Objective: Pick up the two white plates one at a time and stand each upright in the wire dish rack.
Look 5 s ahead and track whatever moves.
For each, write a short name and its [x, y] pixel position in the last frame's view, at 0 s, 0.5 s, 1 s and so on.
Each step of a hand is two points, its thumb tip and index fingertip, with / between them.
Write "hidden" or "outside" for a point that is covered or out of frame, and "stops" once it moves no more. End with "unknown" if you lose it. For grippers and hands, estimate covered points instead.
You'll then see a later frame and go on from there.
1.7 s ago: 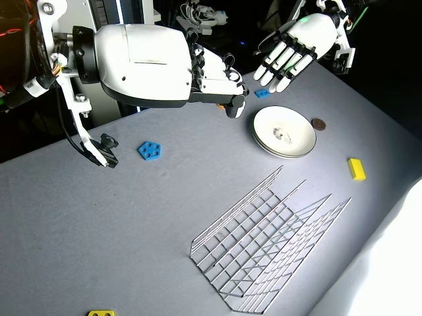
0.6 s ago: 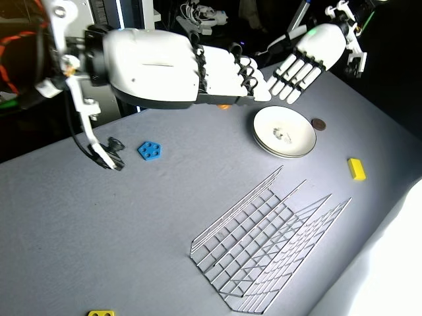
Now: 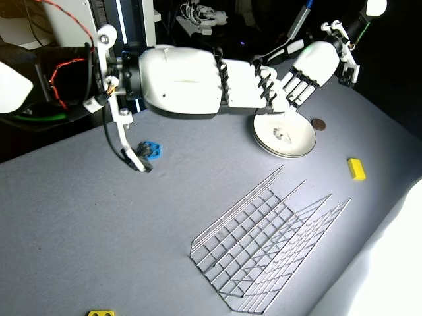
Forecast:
white plate: [284, 131] [284, 131] [284, 131] [284, 131] [284, 131] [284, 131] [284, 131] [277, 134] stops
left robot hand: [221, 95]/[285, 102] [223, 94]/[290, 98] [224, 92]/[295, 94] [221, 92]/[295, 92] [221, 105]/[290, 105] [218, 115]/[288, 113] [218, 115]/[288, 113] [214, 113]/[287, 109] [215, 136]/[293, 113] [228, 147]/[299, 119] [241, 145]/[303, 121]
right robot hand: [266, 63]/[274, 95] [270, 67]/[276, 106] [274, 71]/[279, 116] [277, 74]/[280, 120] [280, 80]/[284, 122] [280, 81]/[285, 123] [278, 82]/[282, 124] [266, 89]/[271, 129] [262, 92]/[267, 132] stops

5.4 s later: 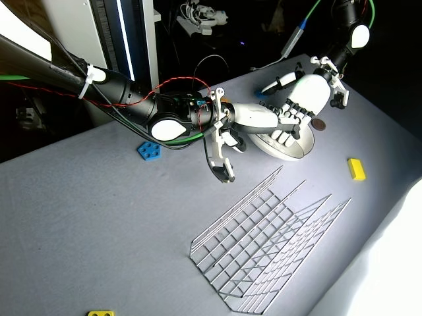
white plate: [274, 134] [274, 134] [274, 134] [275, 129] [275, 120] [277, 112] [279, 104] [279, 107] [275, 132] [272, 156] [275, 183]
left robot hand: [243, 150]/[297, 133] [248, 150]/[286, 136] [253, 149]/[277, 138] [256, 139]/[279, 130] [258, 123]/[283, 116] [261, 110]/[285, 107] [264, 97]/[287, 98] [265, 97]/[289, 99] [264, 115]/[290, 120] [265, 135]/[292, 145] [272, 154]/[301, 169]
right robot hand: [262, 92]/[266, 132] [261, 92]/[266, 132] [261, 92]/[268, 131] [266, 83]/[279, 120] [275, 67]/[293, 107] [286, 56]/[300, 101] [298, 45]/[307, 96] [302, 41]/[309, 96] [300, 43]/[308, 96] [294, 50]/[304, 99] [280, 63]/[290, 109]

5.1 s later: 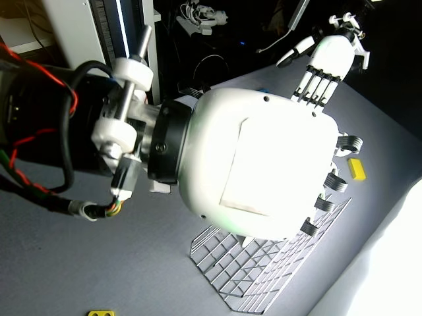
white plate: [275, 188] [282, 203] [283, 213] [285, 215] [281, 223] [278, 231] [274, 237] [271, 238] [268, 239] stops
left robot hand: [274, 158]/[303, 174] [280, 168]/[310, 188] [287, 173]/[311, 196] [291, 174]/[313, 199] [287, 183]/[308, 207] [284, 192]/[302, 214] [280, 197]/[298, 220] [276, 200]/[293, 226] [272, 203]/[289, 229] [270, 206]/[286, 232] [271, 207]/[286, 232]
right robot hand: [277, 65]/[288, 111] [274, 72]/[285, 115] [274, 74]/[286, 117] [278, 80]/[290, 121] [279, 81]/[292, 123] [280, 83]/[294, 126] [281, 84]/[294, 126] stops

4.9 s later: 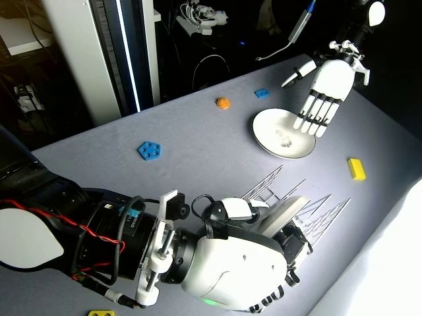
left robot hand: [270, 207]/[286, 232] [274, 205]/[288, 232] [277, 195]/[296, 230] [281, 194]/[301, 230] [282, 189]/[308, 226] [293, 164]/[340, 203] [303, 138]/[373, 181] [284, 105]/[366, 105] [252, 117]/[319, 99] [239, 115]/[306, 98] [224, 117]/[308, 102]
right robot hand: [282, 86]/[295, 128] [282, 86]/[295, 128] [283, 87]/[297, 128] [284, 87]/[298, 128] [284, 87]/[298, 128] [284, 88]/[298, 128] [285, 90]/[299, 128] [286, 91]/[299, 132] [285, 91]/[297, 134] [285, 89]/[298, 132] [292, 89]/[310, 133]

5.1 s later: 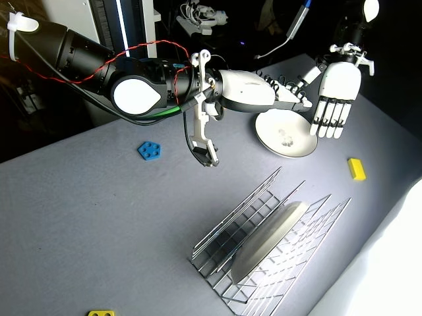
white plate: [286, 132] [286, 132] [282, 132] [274, 131] [275, 131] [275, 131] [276, 131] [278, 129] [284, 128] stops
left robot hand: [221, 118]/[309, 103] [220, 122]/[308, 103] [224, 130]/[306, 104] [227, 134]/[304, 105] [226, 132]/[303, 105] [225, 131]/[303, 104] [225, 130]/[303, 104] [226, 130]/[302, 103] [226, 131]/[301, 106] [239, 134]/[304, 116] [251, 138]/[307, 126]
right robot hand: [294, 90]/[313, 134] [293, 92]/[310, 136] [288, 91]/[305, 136] [282, 90]/[299, 134] [281, 89]/[297, 133] [280, 87]/[296, 131] [279, 87]/[294, 130] [277, 89]/[293, 131] stops

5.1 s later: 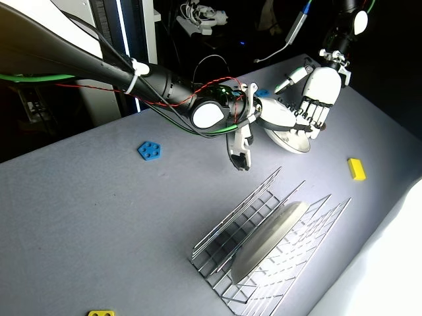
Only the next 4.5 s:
white plate: [285, 128] [285, 127] [284, 127] [282, 127] [277, 128] [276, 132] [281, 134] [288, 134] [291, 128] [296, 118]
left robot hand: [254, 138]/[307, 128] [260, 139]/[302, 131] [265, 140]/[297, 133] [265, 139]/[292, 134] [261, 138]/[286, 135] [263, 136]/[289, 135] [270, 129]/[296, 131] [278, 123]/[303, 128] [282, 112]/[306, 122] [288, 100]/[311, 113]
right robot hand: [275, 91]/[293, 132] [275, 91]/[293, 132] [274, 91]/[293, 132] [274, 91]/[294, 132] [276, 84]/[297, 127] [281, 69]/[304, 113] [284, 59]/[310, 104] [288, 55]/[314, 103] [293, 53]/[318, 102] [301, 53]/[326, 101]

